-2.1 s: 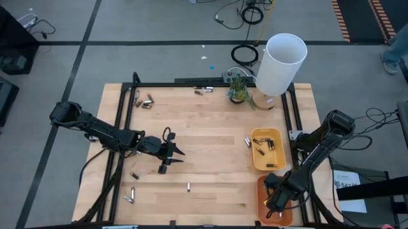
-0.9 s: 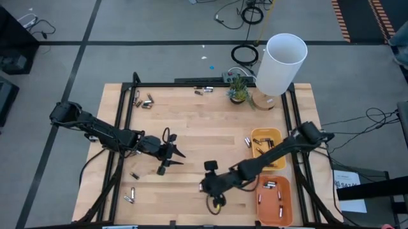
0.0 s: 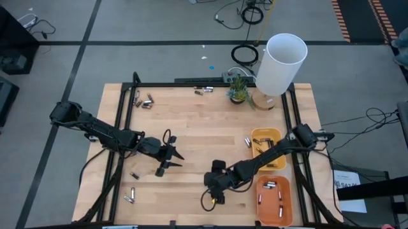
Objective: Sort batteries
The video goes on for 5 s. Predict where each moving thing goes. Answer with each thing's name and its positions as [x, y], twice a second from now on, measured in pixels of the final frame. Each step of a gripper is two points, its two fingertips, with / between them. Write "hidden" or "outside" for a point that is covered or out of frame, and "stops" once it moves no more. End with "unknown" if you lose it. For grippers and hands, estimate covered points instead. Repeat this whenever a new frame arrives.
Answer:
robot's left gripper: [184, 160]/[182, 167] [184, 160]/[182, 167] [184, 160]/[182, 167] [184, 160]/[182, 167] [184, 161]/[182, 167] [184, 161]/[182, 167] [184, 161]/[182, 167] [184, 161]/[182, 167] [184, 161]/[182, 167] [184, 161]/[182, 167] [185, 168]/[182, 175]
robot's right gripper: [208, 192]/[209, 178] [217, 195]/[218, 181] [214, 195]/[215, 181] [232, 193]/[233, 179] [250, 195]/[251, 181] [249, 195]/[250, 182] [249, 198]/[250, 184] [248, 196]/[249, 185] [248, 195]/[249, 188] [248, 190]/[249, 182] [267, 195]/[270, 187]

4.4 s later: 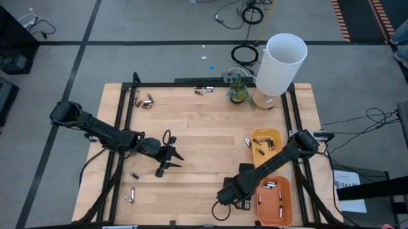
silver battery: [247, 143] [247, 143] [247, 143] hidden hidden hidden hidden [247, 143] [244, 144] [241, 145] [235, 148]
robot's left gripper: [184, 161]/[182, 167] [185, 166]/[182, 173] [185, 172]/[182, 179] [186, 172]/[182, 178] [189, 164]/[187, 171] [190, 163]/[187, 170] [190, 160]/[187, 167] stops
robot's right gripper: [246, 191]/[247, 184] [264, 193]/[266, 185] [275, 199]/[279, 191] [275, 203]/[281, 190] [246, 182]/[252, 169] [240, 147]/[246, 138] [243, 142]/[248, 136] [244, 142]/[248, 137] [246, 145]/[250, 141] [238, 145]/[239, 143] [233, 147]/[235, 146]

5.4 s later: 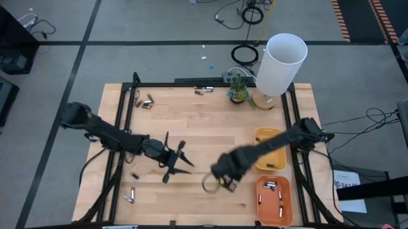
robot's left gripper: [195, 168]/[192, 175] [215, 178]/[213, 185] [218, 181]/[216, 187] [218, 181]/[216, 187] [209, 162]/[208, 169] [176, 132]/[178, 139] [173, 147]/[171, 154] [171, 151]/[170, 158] [171, 152]/[170, 159] [171, 153]/[170, 160] [173, 156]/[172, 163]
robot's right gripper: [237, 176]/[238, 174] [261, 200]/[263, 198] [273, 206]/[276, 204] [271, 205]/[278, 200] [233, 180]/[239, 175] [220, 173]/[224, 168] [220, 167]/[224, 162] [223, 166]/[223, 166] [221, 164]/[222, 163] [248, 180]/[248, 179] [277, 199]/[277, 199]

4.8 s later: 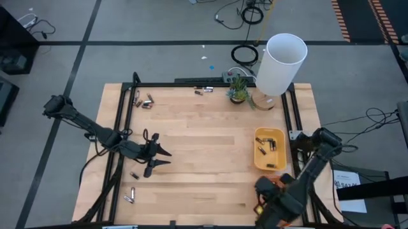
black battery: [135, 176] [135, 176] [135, 176] hidden hidden hidden hidden hidden hidden [170, 169] [176, 180]
robot's left gripper: [172, 156]/[171, 163] [172, 161]/[170, 168] [166, 174]/[163, 181] [161, 180]/[159, 186] [142, 181]/[145, 186] [137, 170]/[137, 176] [135, 172]/[134, 179] [137, 173]/[135, 179] [138, 175]/[138, 177] [172, 168]/[172, 170] [176, 180]/[175, 183]
robot's right gripper: [271, 194]/[272, 194] [273, 206]/[274, 206] [272, 206]/[276, 202] [243, 177]/[246, 173] [226, 166]/[228, 162] [221, 163]/[223, 159] [224, 168]/[225, 164] [225, 170]/[226, 166] [225, 170]/[226, 166] [225, 168]/[227, 164] [203, 186]/[204, 181]

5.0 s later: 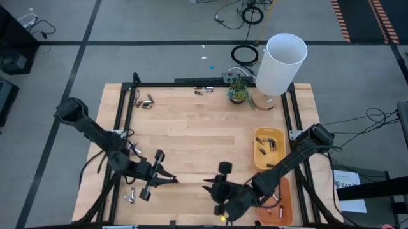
black battery: [176, 180] [184, 184] [193, 184] [195, 183] [196, 180] hidden hidden hidden hidden hidden hidden
robot's left gripper: [176, 180]/[175, 183] [184, 187]/[183, 190] [193, 184]/[192, 187] [196, 185]/[196, 187] [198, 179]/[198, 182] [196, 170]/[196, 180] [186, 161]/[186, 170] [187, 154]/[186, 162] [185, 134]/[185, 142] [177, 143]/[175, 152] [174, 151]/[172, 160]
robot's right gripper: [203, 186]/[204, 181] [192, 187]/[194, 176] [190, 188]/[193, 172] [191, 184]/[193, 174] [192, 178]/[193, 177] [205, 172]/[206, 171] [234, 180]/[234, 178] [242, 167]/[243, 165] [262, 144]/[263, 143] [267, 151]/[269, 150] [269, 149]/[275, 147]

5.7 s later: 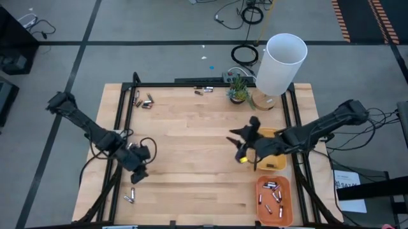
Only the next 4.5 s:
silver battery: [133, 193] [133, 193] hidden hidden hidden [136, 204] hidden hidden [152, 197] [152, 197]
silver battery: [129, 199] [129, 199] [129, 199] hidden hidden [122, 207] hidden hidden hidden hidden
robot's left gripper: [147, 170]/[148, 176] [135, 185]/[141, 188] [128, 190]/[135, 193] [129, 187]/[135, 191] [137, 188]/[137, 189] [144, 199]/[144, 200] [140, 224]/[140, 224] [144, 199]/[144, 200] [128, 204]/[128, 204] [120, 210]/[120, 210]
robot's right gripper: [226, 137]/[229, 131] [218, 134]/[220, 128] [215, 124]/[217, 118] [213, 125]/[215, 119] [214, 126]/[217, 120] [208, 137]/[209, 131] [203, 152]/[203, 146] [205, 162]/[204, 155] [209, 167]/[208, 161] [210, 168]/[209, 162]

